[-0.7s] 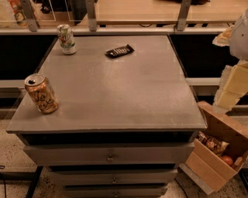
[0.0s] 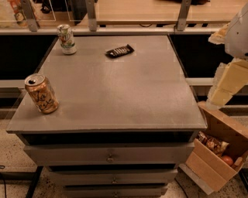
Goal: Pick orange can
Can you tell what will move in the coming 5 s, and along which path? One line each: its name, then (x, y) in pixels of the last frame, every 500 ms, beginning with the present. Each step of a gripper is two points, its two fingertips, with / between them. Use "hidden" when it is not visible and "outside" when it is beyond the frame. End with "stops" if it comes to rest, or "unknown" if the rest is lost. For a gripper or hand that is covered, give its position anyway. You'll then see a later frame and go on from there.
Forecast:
robot gripper: (210, 107)/(209, 40) (182, 98)/(187, 39) (153, 90)/(165, 38) (137, 91)/(150, 39) (121, 92)/(136, 41) (105, 92)/(120, 42) (86, 92)/(102, 44) (73, 95)/(88, 48) (62, 99)/(74, 51) (51, 102)/(59, 54) (44, 106)/(51, 59)

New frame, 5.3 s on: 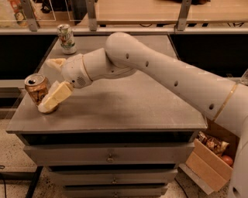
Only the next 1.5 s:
robot gripper: (41, 109)/(46, 62) (37, 110)/(42, 67) (33, 104)/(39, 72) (32, 100)/(40, 75)

